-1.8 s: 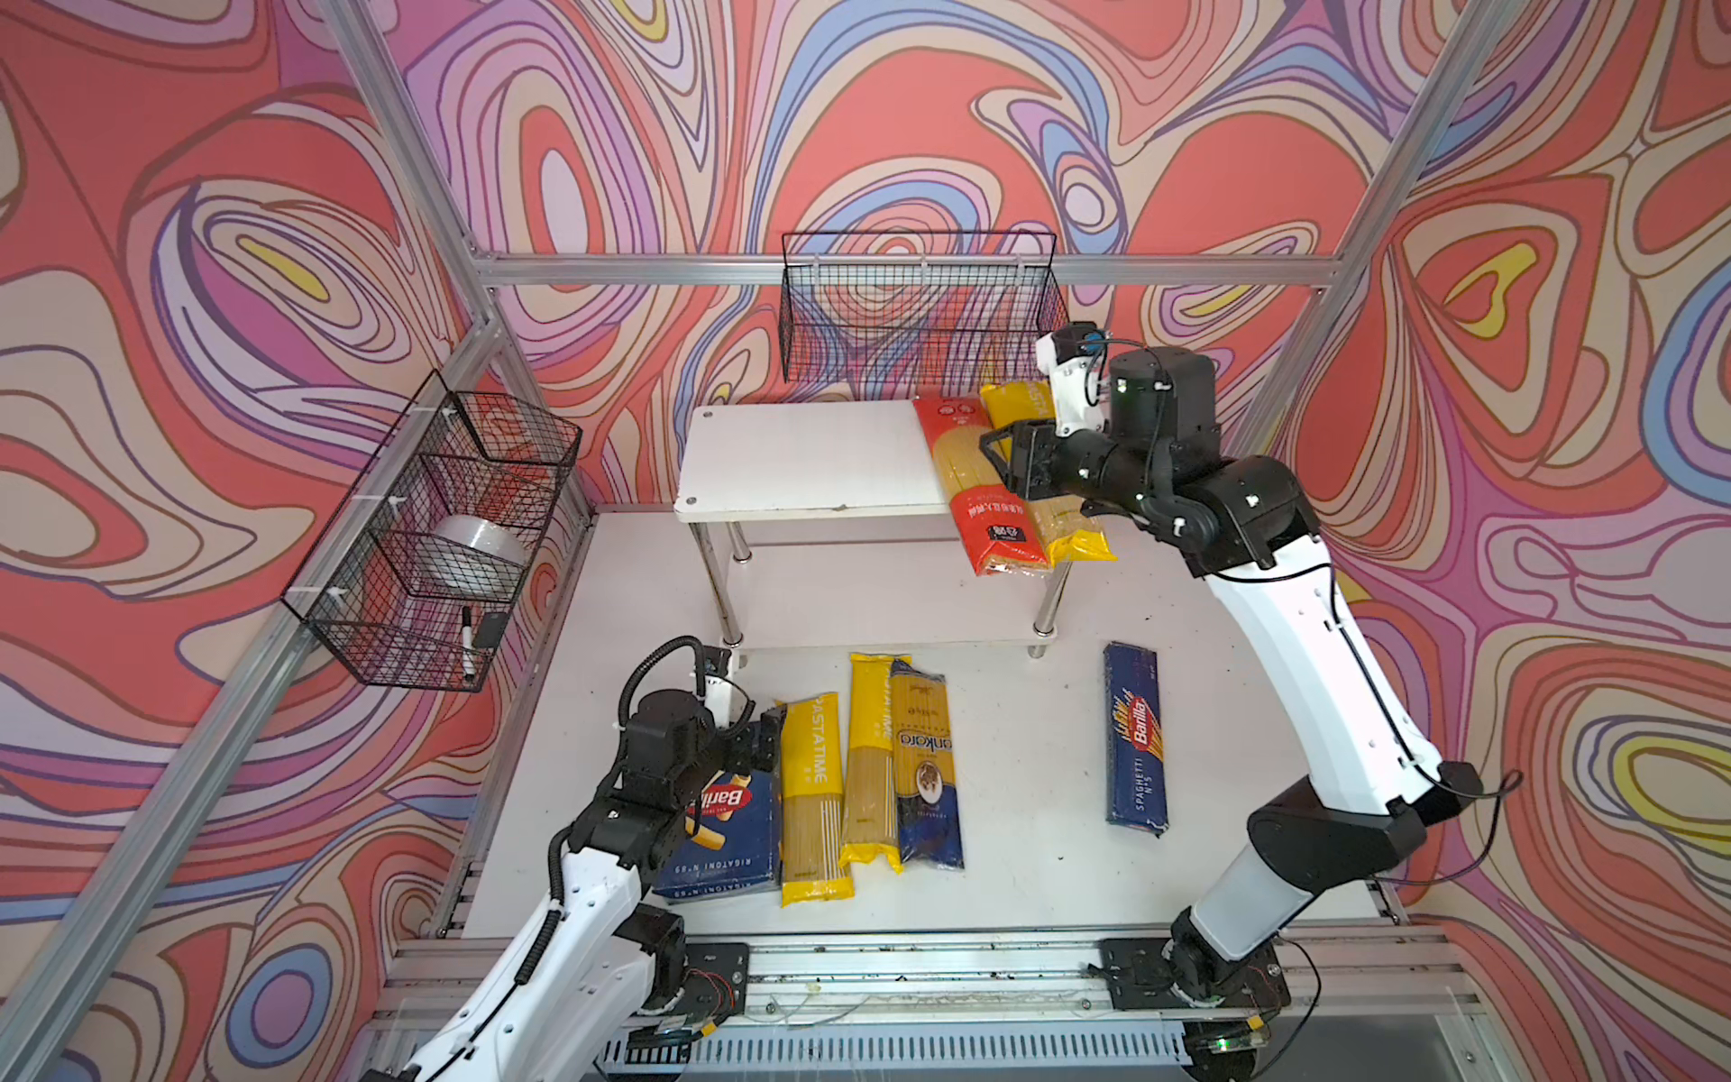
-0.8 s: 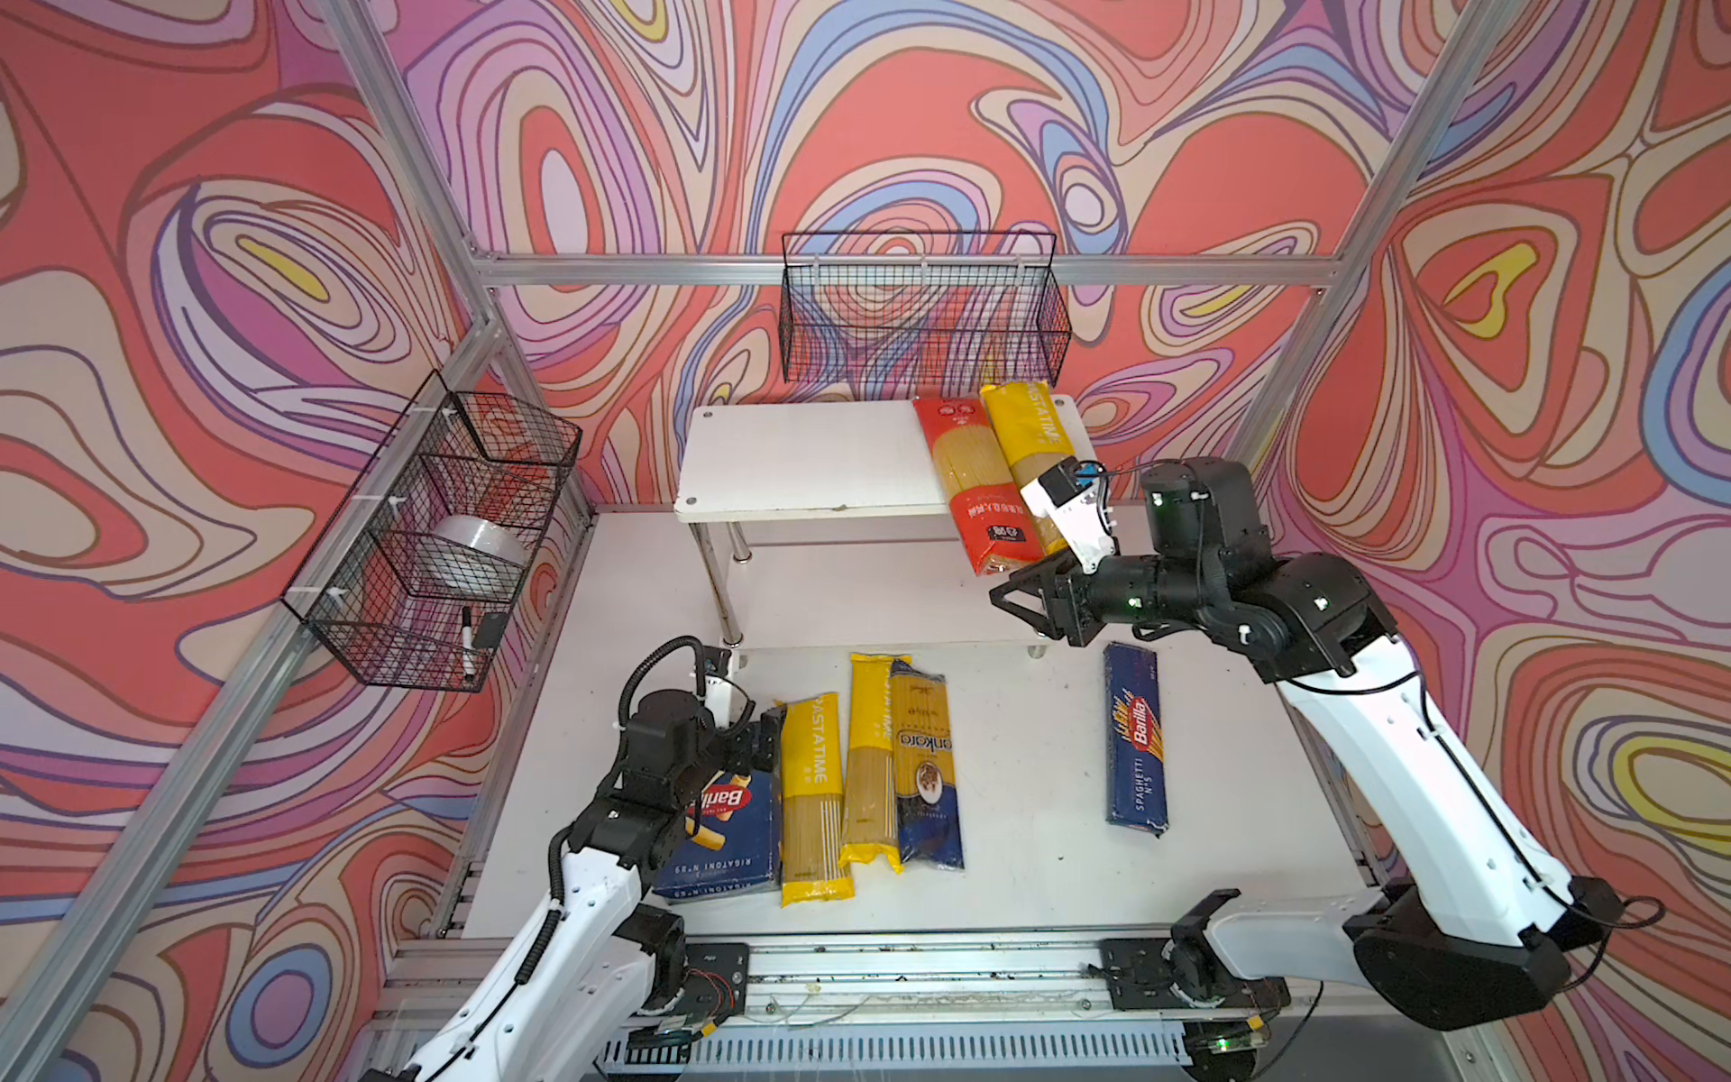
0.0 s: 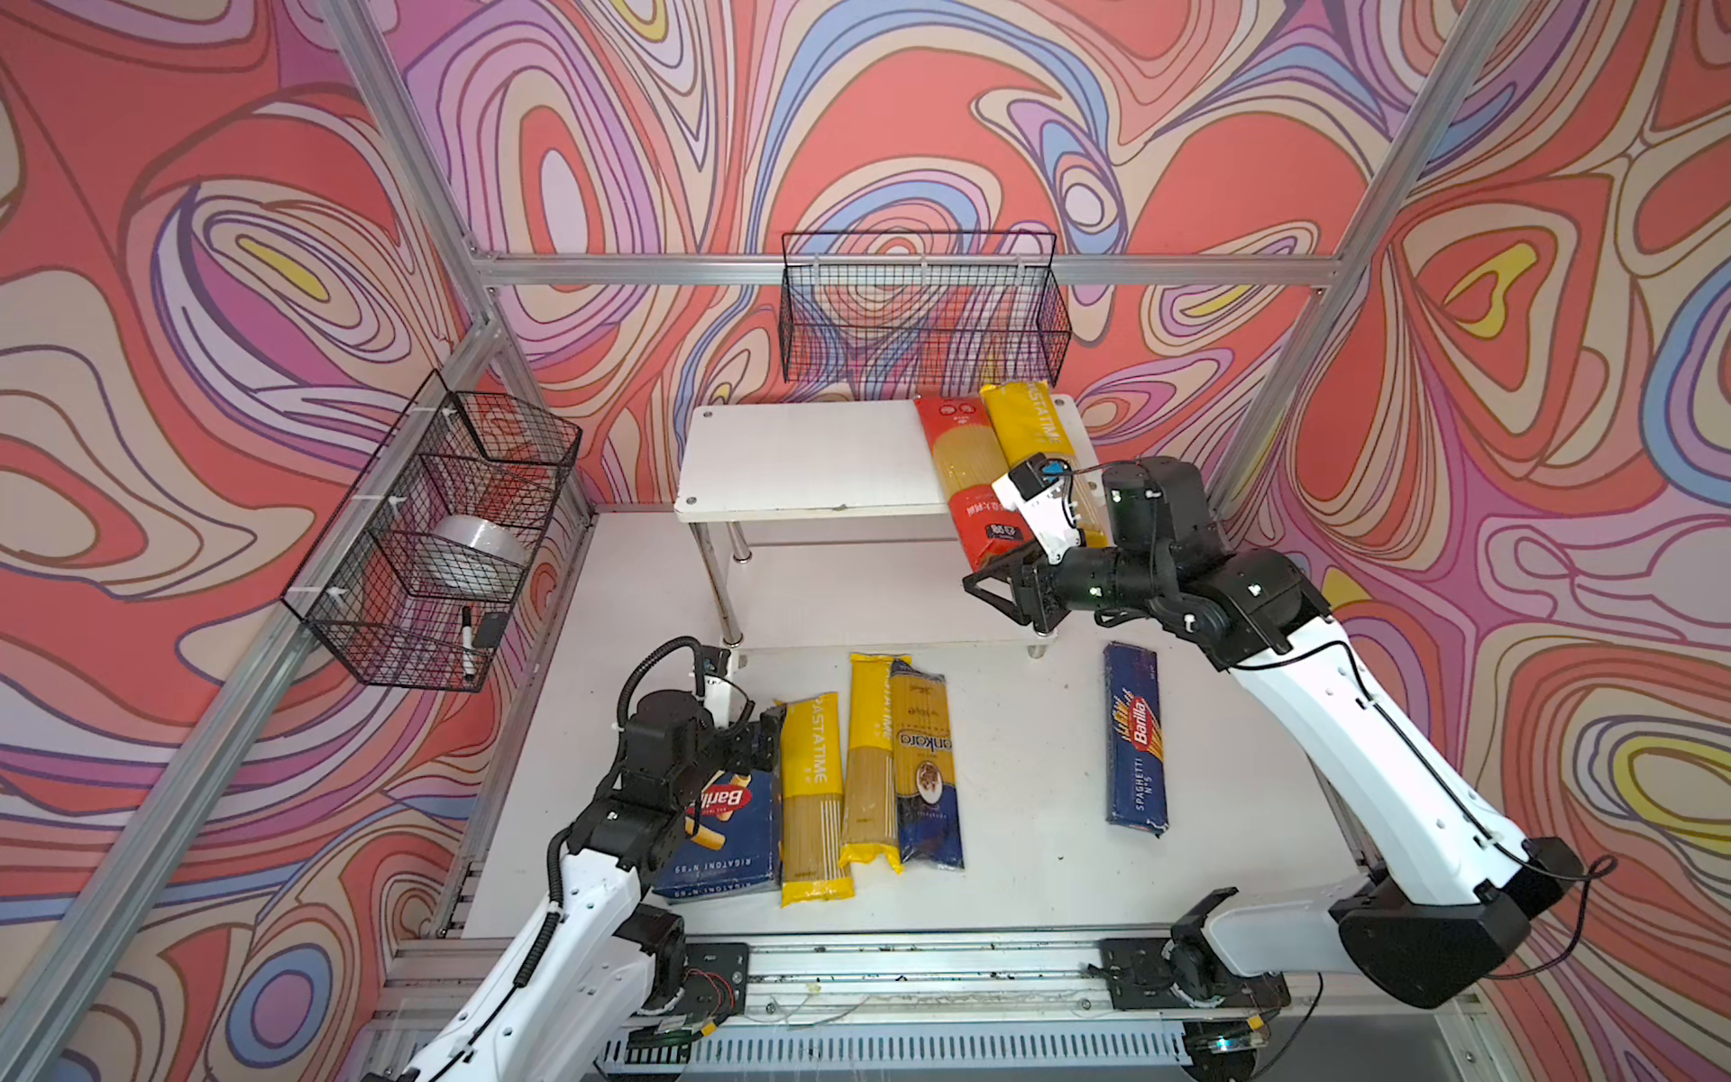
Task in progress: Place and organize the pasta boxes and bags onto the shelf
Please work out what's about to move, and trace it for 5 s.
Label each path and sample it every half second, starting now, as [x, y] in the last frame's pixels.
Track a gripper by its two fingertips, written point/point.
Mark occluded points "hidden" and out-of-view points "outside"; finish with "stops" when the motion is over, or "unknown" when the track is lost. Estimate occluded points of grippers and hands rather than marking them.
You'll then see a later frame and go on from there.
robot's left gripper: [716, 692]/[783, 708] [716, 692]/[784, 708] [716, 692]/[784, 708] [715, 692]/[783, 708] [737, 699]/[800, 720] [796, 721]/[847, 749] [812, 721]/[859, 751] stops
robot's right gripper: [965, 583]/[982, 570] [948, 563]/[966, 550] [945, 562]/[965, 548] [962, 604]/[982, 587] [997, 691]/[1018, 677] [1013, 737]/[1045, 733] [1073, 727]/[1109, 739] [1107, 716]/[1141, 735] [1122, 700]/[1157, 720] [1108, 689]/[1159, 714] [1102, 696]/[1157, 719]

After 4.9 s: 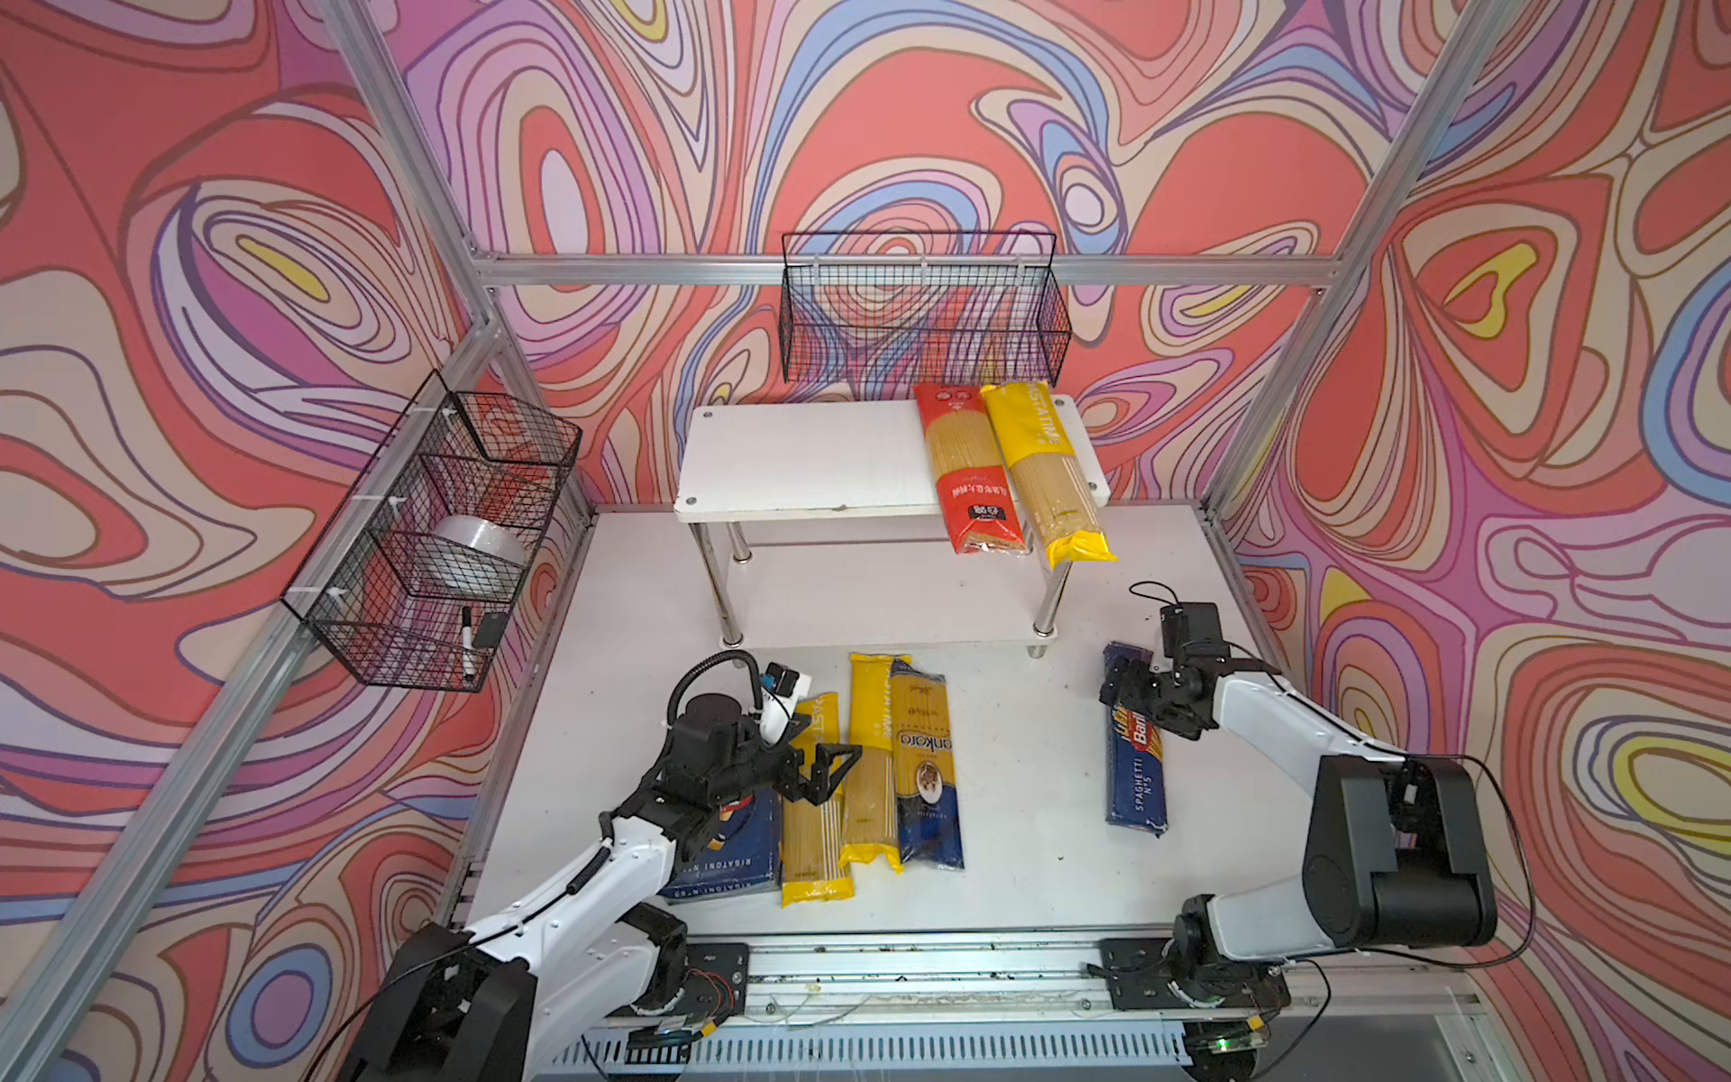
narrow blue Barilla spaghetti box: [1133, 736] [1103, 736] [1084, 735] [1086, 735] [1092, 738] [1091, 737] [1091, 736] [1088, 738] [1076, 742] [1049, 741] [998, 738]
robot's left gripper: [812, 721]/[859, 752] [813, 723]/[859, 753] [813, 722]/[859, 753] [812, 721]/[859, 753] [813, 721]/[860, 752] [812, 719]/[859, 751] [811, 716]/[859, 748] [810, 715]/[858, 746] [807, 714]/[856, 745] [775, 705]/[833, 730] [754, 717]/[816, 735]
robot's right gripper: [1102, 691]/[1157, 714] [1067, 722]/[1125, 742] [1048, 727]/[1107, 752] [1043, 725]/[1101, 754] [1055, 757]/[1116, 785] [1054, 753]/[1108, 775] [1057, 758]/[1102, 774] [1064, 760]/[1090, 769] [1065, 772]/[1088, 778] [1038, 761]/[1059, 764] [991, 768]/[1012, 765]

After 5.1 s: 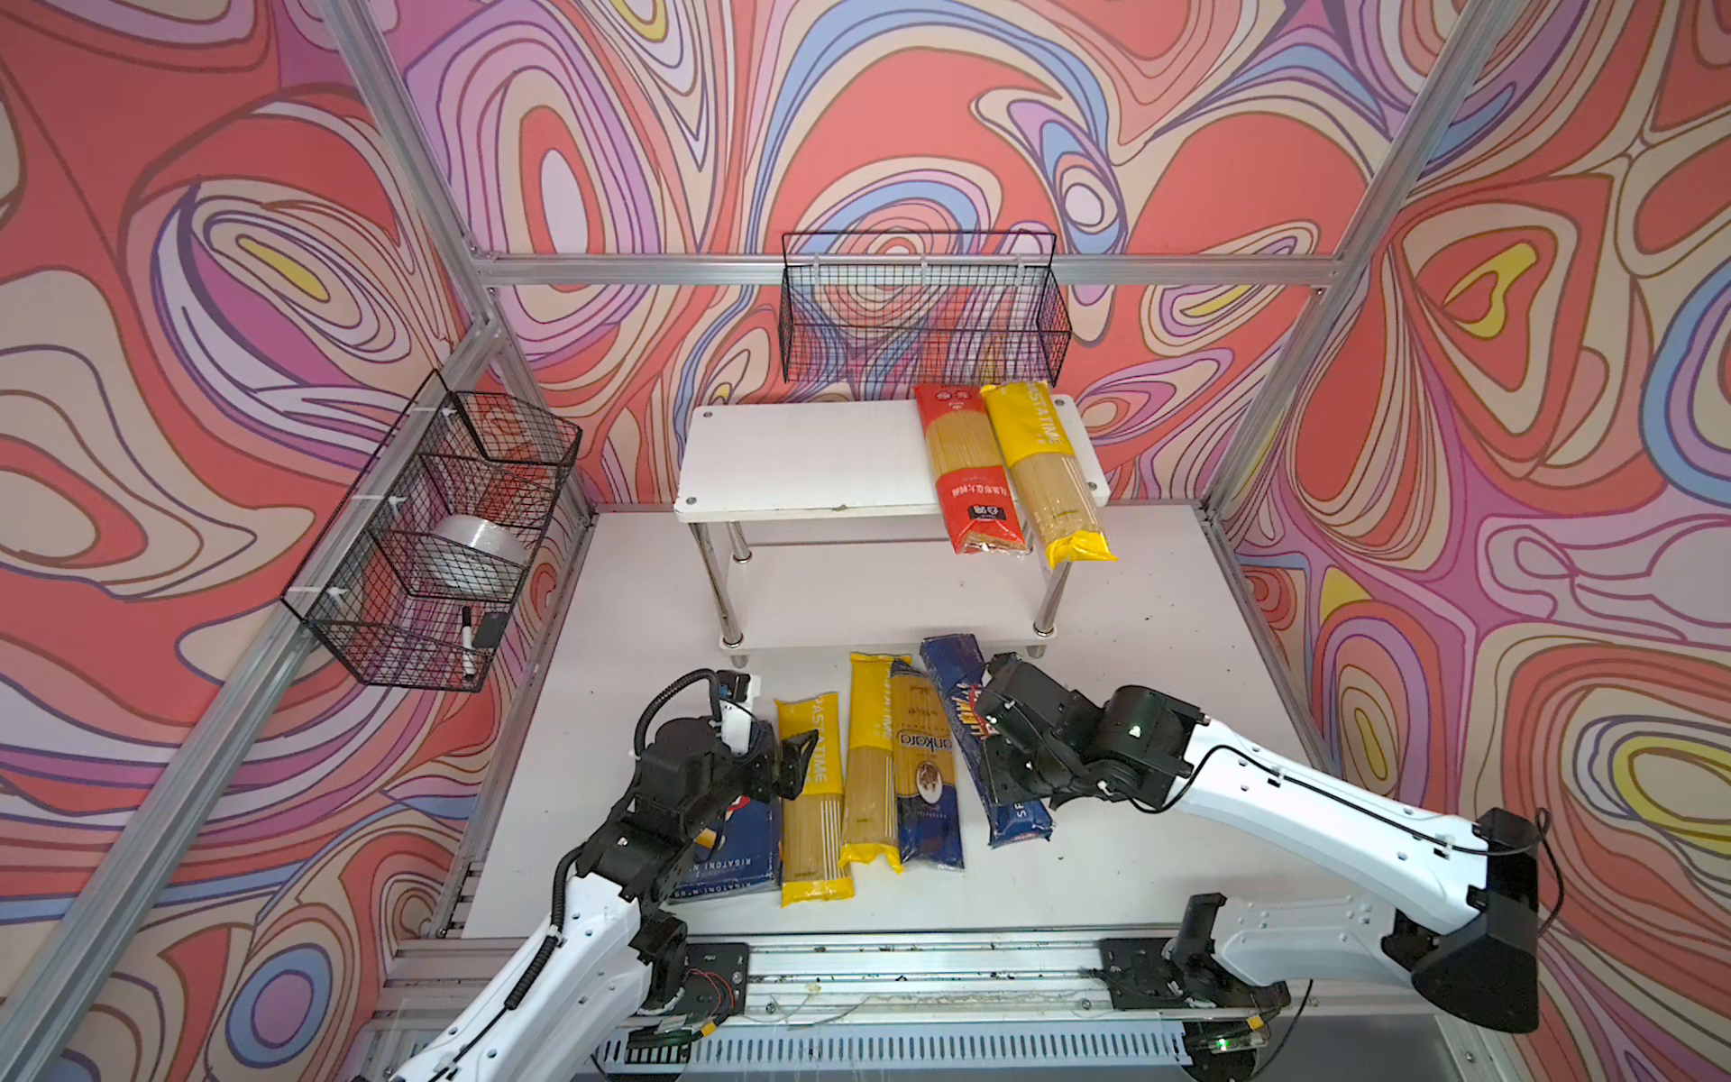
narrow blue Barilla spaghetti box: [984, 738] [933, 722] [879, 679] [891, 594] [900, 526] [900, 479] [895, 452] stops
robot's left gripper: [752, 717]/[815, 735] [739, 714]/[804, 731] [727, 717]/[794, 731] [737, 722]/[802, 739] [744, 723]/[808, 741] [746, 720]/[810, 739] [747, 717]/[811, 737] [747, 717]/[811, 737] [747, 717]/[811, 737] [709, 709]/[780, 723] [716, 719]/[785, 733]
robot's right gripper: [982, 771]/[1003, 767] [933, 759]/[955, 751] [883, 721]/[907, 710] [900, 652]/[925, 642] [898, 558]/[920, 552] [897, 519]/[919, 515] [895, 490]/[915, 487] [891, 476]/[921, 473] [893, 458]/[929, 455] [937, 533]/[967, 517] [916, 602]/[940, 580]

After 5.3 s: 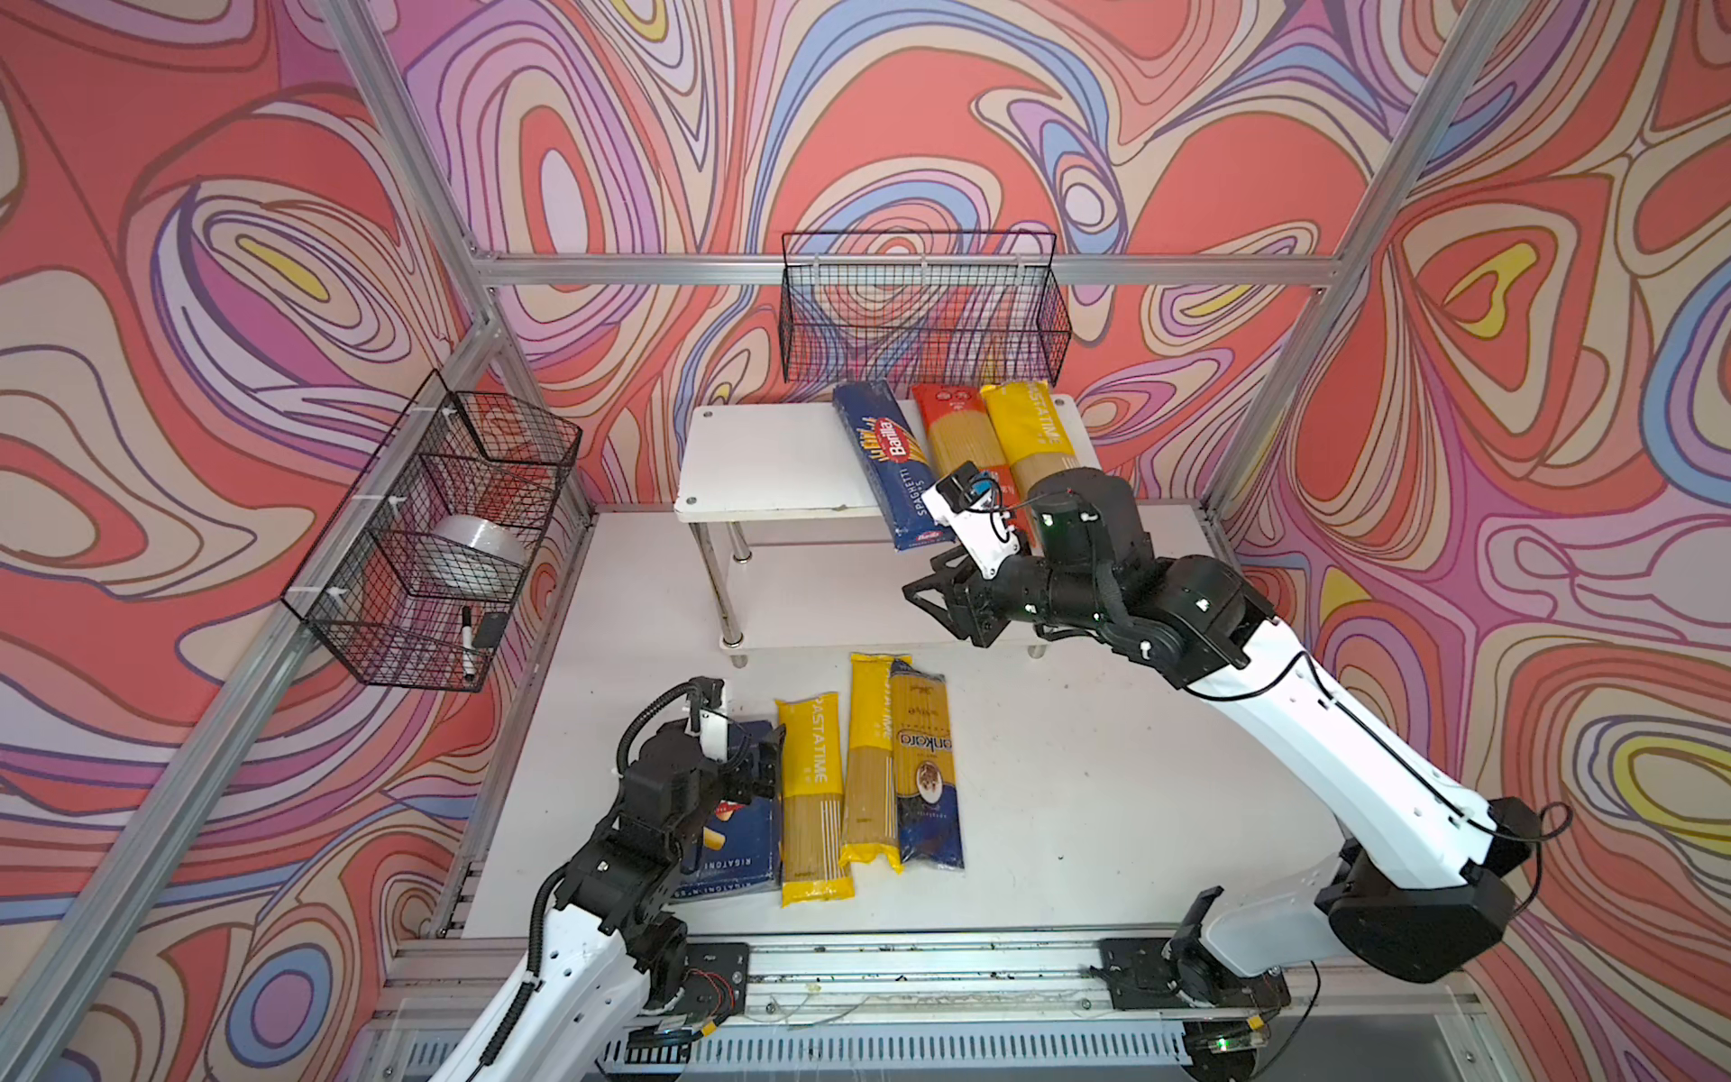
robot's right gripper: [906, 591]/[929, 568] [882, 575]/[905, 551] [850, 572]/[872, 547] [825, 573]/[845, 548] [832, 579]/[852, 552] [870, 665]/[892, 634] [896, 753]/[928, 726] [921, 794]/[970, 774] [907, 789]/[971, 773] [897, 794]/[958, 777] [927, 802]/[989, 789]

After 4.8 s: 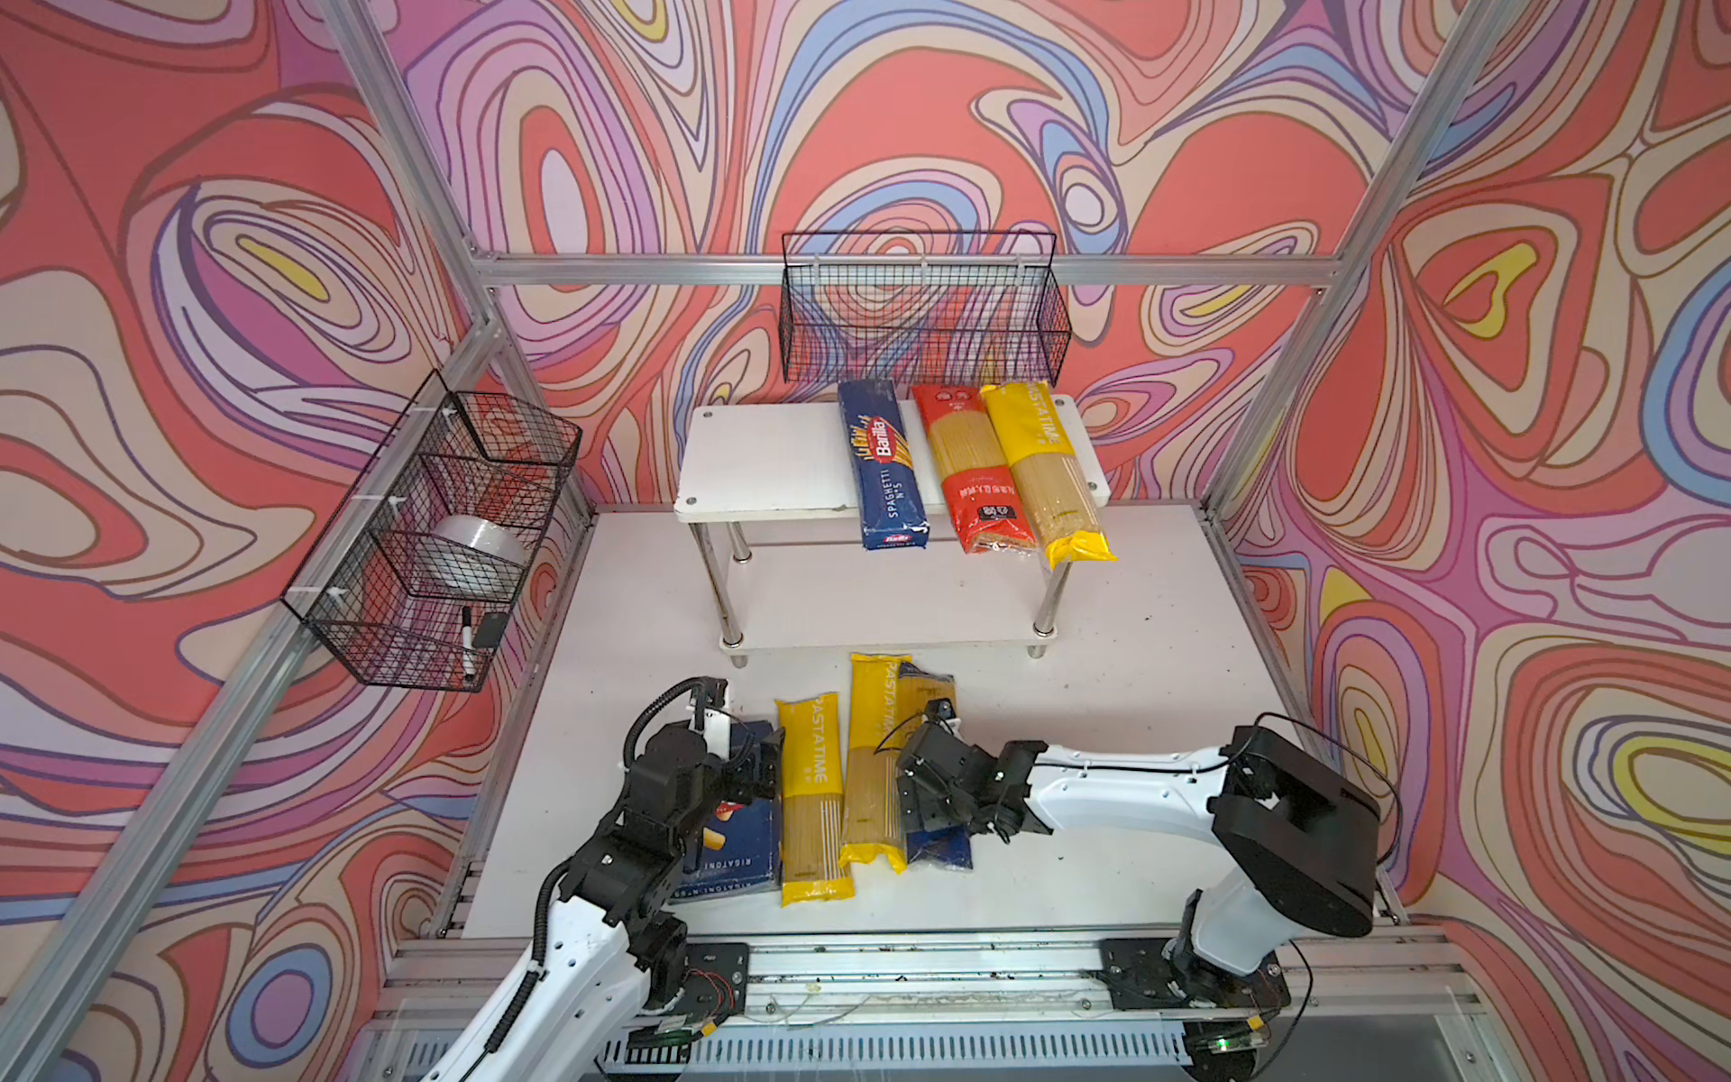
blue and gold spaghetti bag: [930, 766] [947, 768] [947, 768] [947, 768] [947, 768] [949, 768] [954, 768] [967, 776] [971, 771] [956, 761] [937, 735]
robot's right gripper: [906, 800]/[967, 785] [926, 783]/[987, 768] [926, 803]/[986, 787] [916, 800]/[976, 784] [926, 796]/[977, 785] [934, 795]/[972, 786] [943, 793]/[968, 788] [961, 805]/[982, 801] [967, 793]/[984, 789] [957, 785]/[972, 779] [941, 756]/[955, 749]

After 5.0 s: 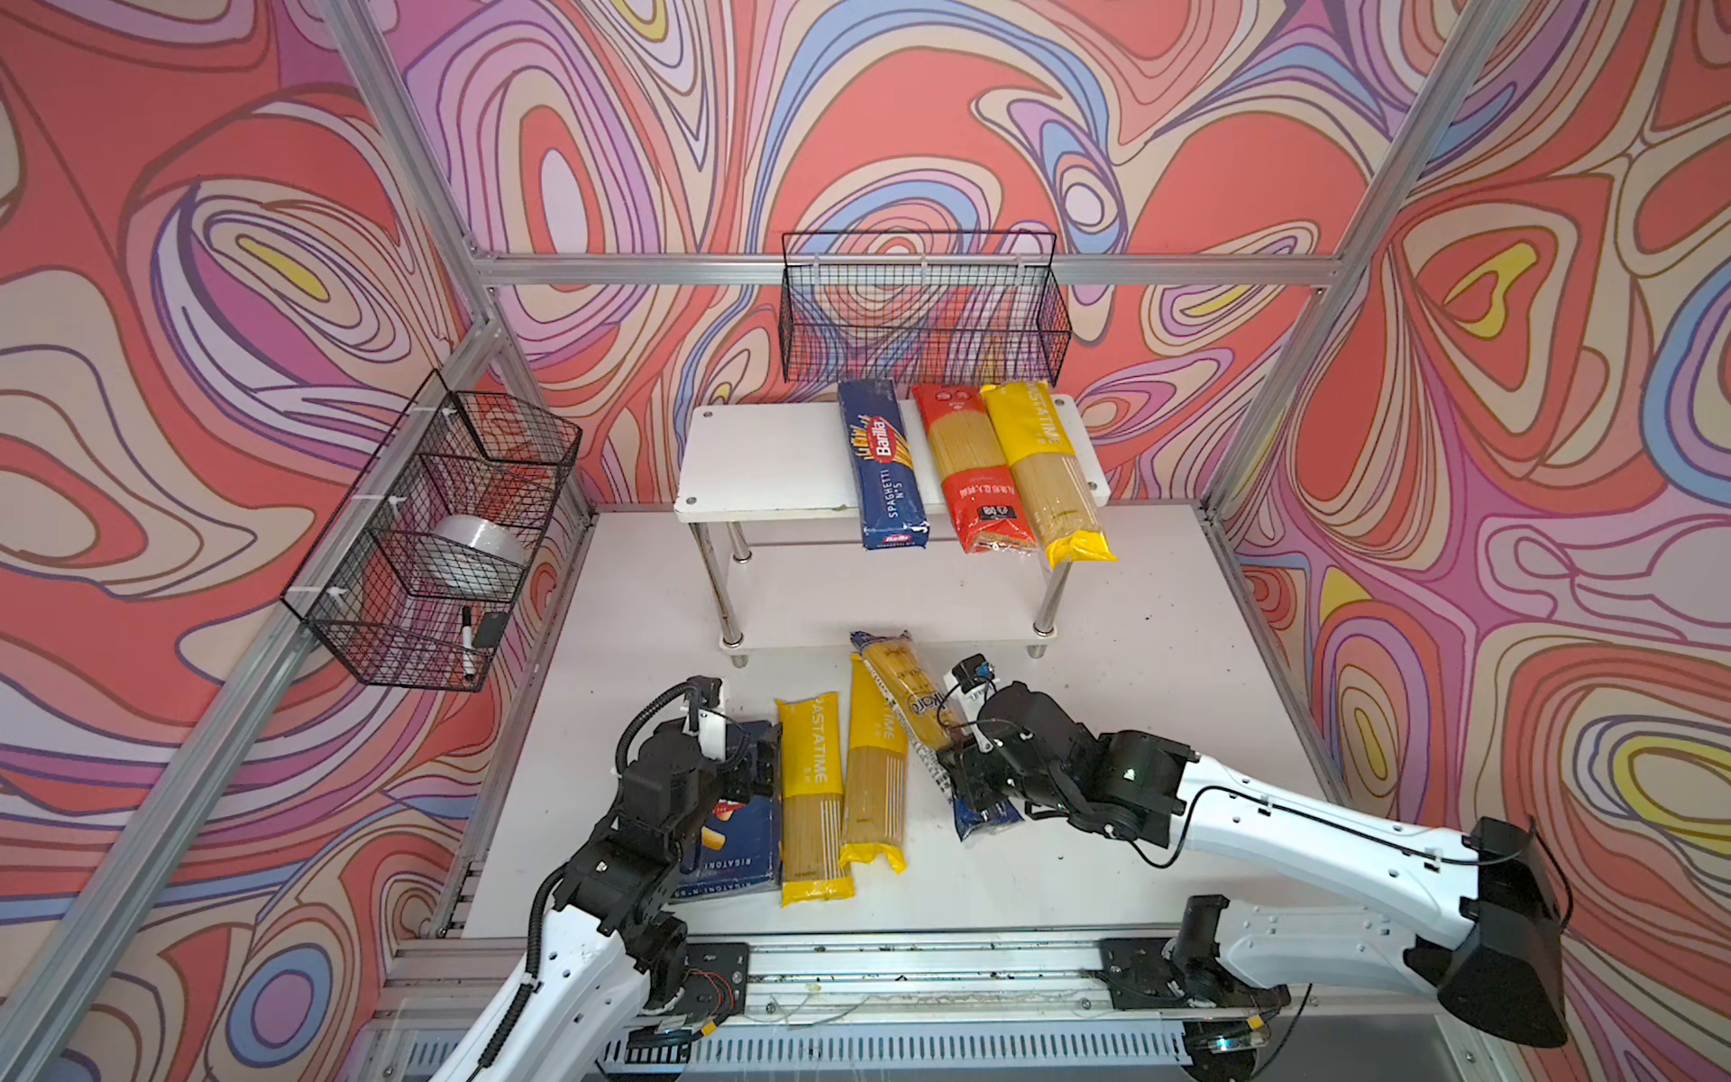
blue and gold spaghetti bag: [936, 733] [912, 733] [873, 716] [833, 679] [803, 634] [789, 580] [792, 536] [792, 503] [790, 482] [787, 465] [784, 454]
robot's right gripper: [940, 755]/[954, 748] [919, 755]/[933, 745] [886, 737]/[899, 727] [849, 702]/[863, 690] [818, 657]/[833, 646] [807, 599]/[823, 590] [808, 562]/[824, 554] [812, 527]/[828, 520] [799, 504]/[815, 498] [799, 495]/[814, 489] [794, 480]/[813, 473]

